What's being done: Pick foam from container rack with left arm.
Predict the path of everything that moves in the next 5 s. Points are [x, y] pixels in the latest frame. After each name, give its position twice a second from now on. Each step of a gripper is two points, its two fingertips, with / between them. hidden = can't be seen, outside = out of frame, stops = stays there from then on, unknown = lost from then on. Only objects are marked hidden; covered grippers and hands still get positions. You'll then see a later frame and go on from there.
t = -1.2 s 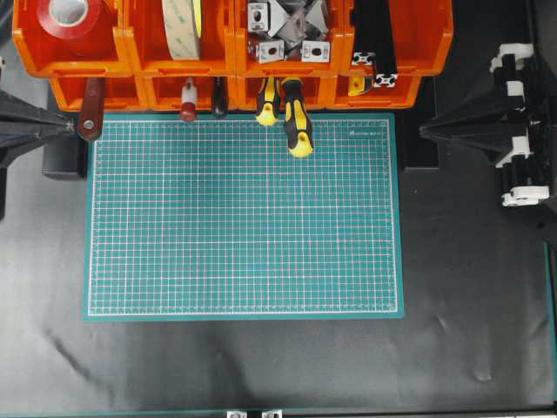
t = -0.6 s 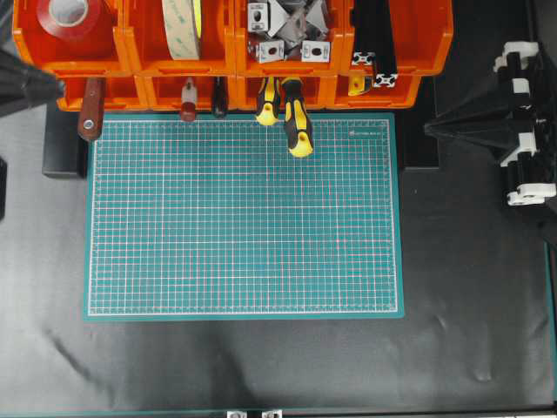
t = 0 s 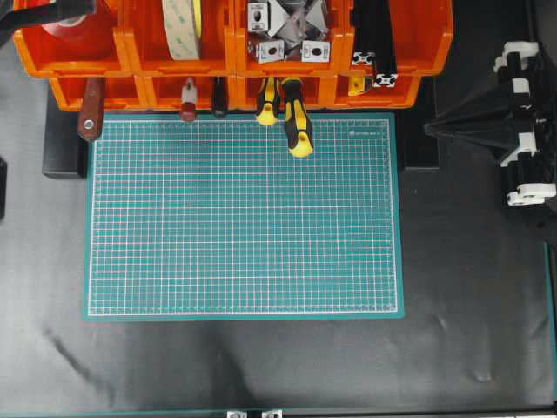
black foam tape roll: [182, 19] [182, 19] [182, 19] [182, 19] [185, 20] [197, 29] [209, 99] [214, 191] [218, 206] [216, 192] [212, 180]
robot's left gripper: [97, 5]/[97, 5] [103, 19]/[126, 19] [140, 4]/outside [181, 9]/outside [192, 8]/outside outside [201, 120]/[202, 138] [207, 251]/[204, 278] [209, 242]/[204, 265] [206, 235]/[201, 258] [206, 204]/[197, 253]
robot's right gripper: [437, 114]/[437, 103] [437, 114]/[436, 103] [438, 114]/[437, 103] [439, 117]/[438, 106] [439, 117]/[438, 106] [439, 119]/[438, 108] [441, 118]/[440, 107] [453, 113]/[452, 102] stops

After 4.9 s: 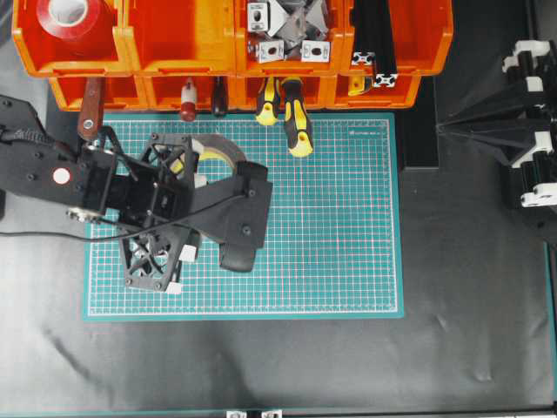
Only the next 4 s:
black foam tape roll: [210, 177] [218, 193] [226, 209] stops
robot's left gripper: [206, 216]/[200, 244] [197, 194]/[184, 260] [195, 200]/[177, 270] [156, 199]/[130, 275] [64, 146]/[37, 228] [34, 133]/[9, 211] stops
robot's right gripper: [454, 113]/[452, 102] [456, 112]/[455, 101] [458, 117]/[456, 106] [460, 120]/[458, 109] [465, 119]/[463, 108] stops

